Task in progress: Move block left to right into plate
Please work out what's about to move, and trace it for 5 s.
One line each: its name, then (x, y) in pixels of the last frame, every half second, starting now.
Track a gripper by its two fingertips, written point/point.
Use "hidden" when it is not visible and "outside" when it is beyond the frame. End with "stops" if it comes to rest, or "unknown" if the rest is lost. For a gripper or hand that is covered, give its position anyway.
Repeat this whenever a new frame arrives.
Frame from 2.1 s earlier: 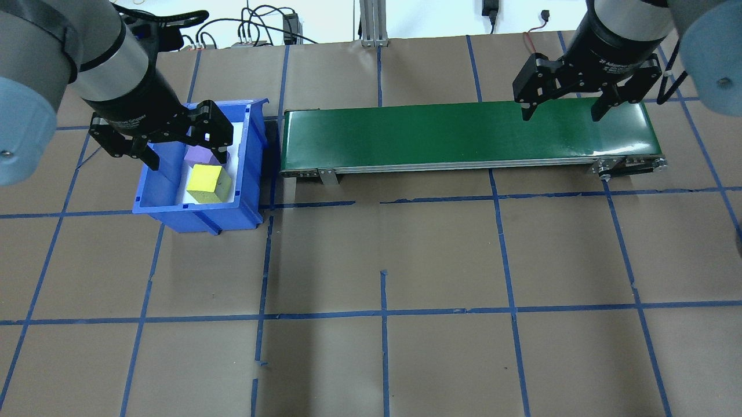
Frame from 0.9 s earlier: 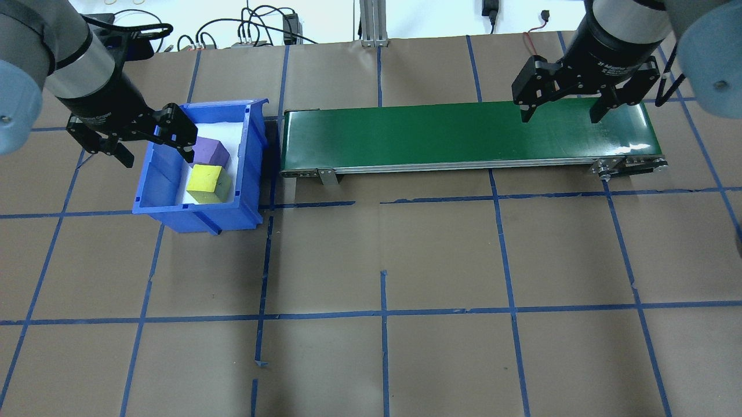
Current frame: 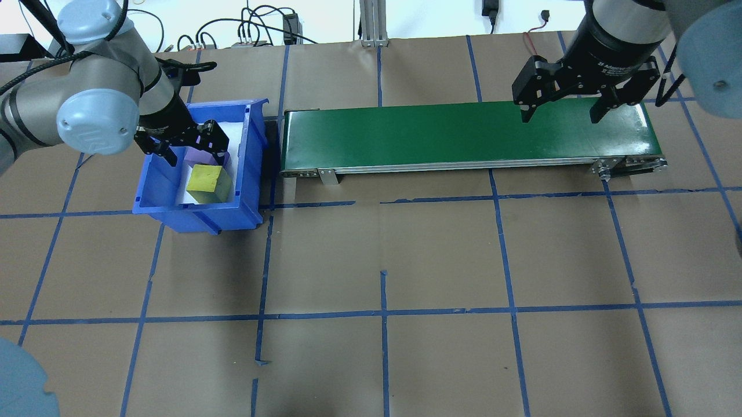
yellow block: (208, 184) (208, 184) (208, 185) (208, 187) (200, 182) (187, 153) (212, 119) (268, 104) (300, 115) (312, 124) (325, 129)
left gripper: (174, 163)/(223, 160) (173, 169)/(222, 169) (179, 176)/(224, 175) (187, 188)/(227, 188) (180, 182)/(213, 187) (161, 153)/(199, 159) (182, 120)/(223, 125) (241, 108)/(278, 110) (277, 120)/(311, 121) (265, 118)/(304, 114) (230, 110)/(274, 103)

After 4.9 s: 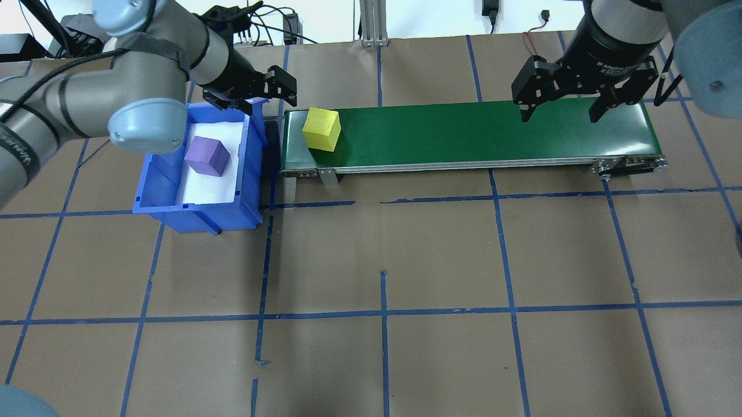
yellow block: (321, 129) (336, 128) (351, 127) (366, 127) (381, 127) (397, 126) (413, 125) (428, 125) (441, 124) (457, 123) (471, 122)
purple block: (208, 156) (208, 156) (208, 156) (208, 156) (208, 156) (208, 156) (206, 153) (216, 141) (241, 118) (281, 120) (302, 128)
left gripper: (249, 111)/(293, 103) (191, 109)/(235, 106) (183, 123)/(224, 130) (181, 128)/(221, 137) (182, 132)/(221, 141) (186, 137)/(224, 148) (187, 140)/(221, 150) (197, 129)/(229, 138) (220, 106)/(255, 114) (260, 109)/(295, 114) (283, 119)/(316, 123)
right gripper: (524, 120)/(594, 122) (525, 120)/(595, 121) (534, 117)/(603, 119) (577, 103)/(642, 112) (609, 91)/(664, 110) (616, 93)/(664, 116) (620, 97)/(662, 120) (621, 95)/(661, 116) (613, 92)/(650, 111) (605, 97)/(640, 115) (602, 98)/(636, 116)

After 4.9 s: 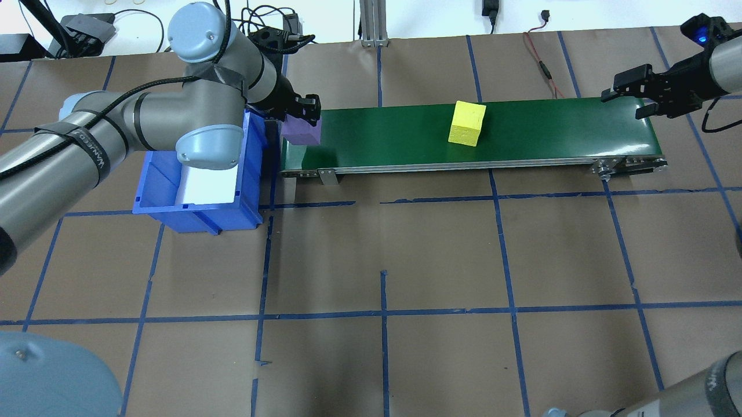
yellow block: (467, 123) (481, 122) (494, 122) (512, 121) (529, 120) (545, 119) (561, 119) (575, 118) (590, 117) (606, 118) (627, 118)
purple block: (301, 127) (304, 129) (315, 127) (333, 127) (348, 127) (364, 126) (379, 125) (393, 125) (408, 124) (424, 123) (439, 123)
left gripper: (283, 118)/(315, 123) (285, 121)/(318, 125) (265, 108)/(313, 108) (194, 129)/(252, 129) (169, 146)/(232, 146) (164, 151)/(227, 151) (163, 151)/(227, 151) (160, 151)/(224, 151) (141, 159)/(209, 160) stops
right gripper: (602, 98)/(636, 116) (602, 98)/(636, 116) (601, 101)/(635, 118) (600, 103)/(633, 120) (599, 102)/(633, 120) (600, 100)/(634, 118) (601, 97)/(635, 115) (596, 94)/(627, 113) (591, 93)/(621, 112) (592, 99)/(626, 116) (613, 107)/(652, 111)

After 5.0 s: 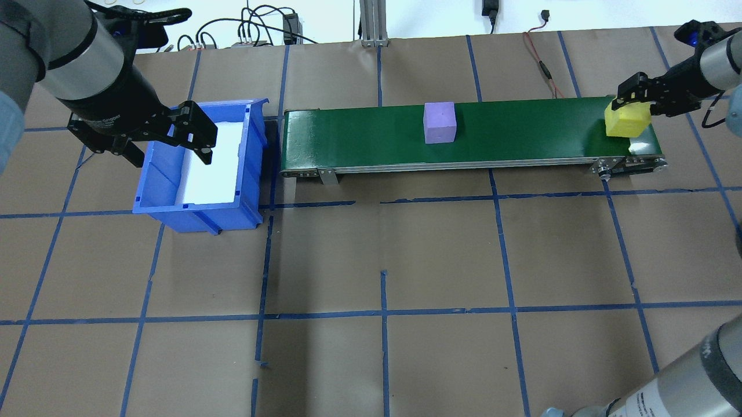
yellow block: (627, 118) (707, 155) hidden hidden hidden hidden hidden hidden hidden hidden hidden
purple block: (439, 123) (454, 122) (469, 121) (479, 120) (499, 120) (512, 119) (526, 118) (547, 118) (561, 117) (574, 117) (587, 115)
right gripper: (613, 107)/(652, 111) outside outside outside outside outside outside (696, 139)/(731, 150) (623, 95)/(661, 111) (584, 88)/(621, 105) (573, 96)/(611, 111)

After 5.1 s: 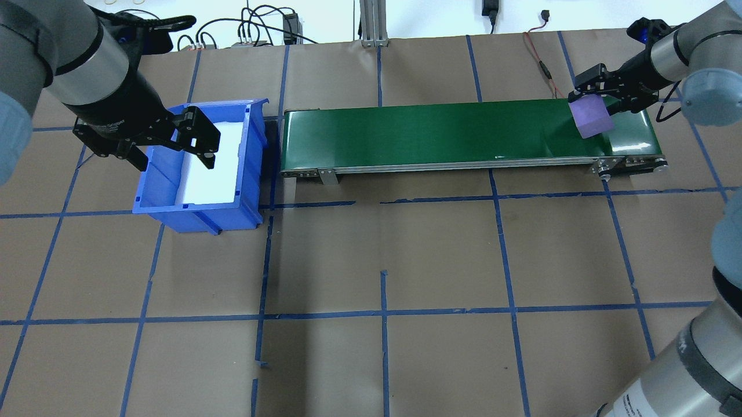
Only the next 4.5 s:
purple block: (591, 115) (597, 123) (621, 122) (695, 136) hidden hidden hidden hidden hidden hidden
right gripper: (570, 98)/(607, 112) (574, 111)/(620, 119) (598, 111)/(645, 115) (666, 125)/(720, 126) outside outside outside (616, 135)/(682, 142) (538, 110)/(608, 109) (548, 100)/(618, 102)

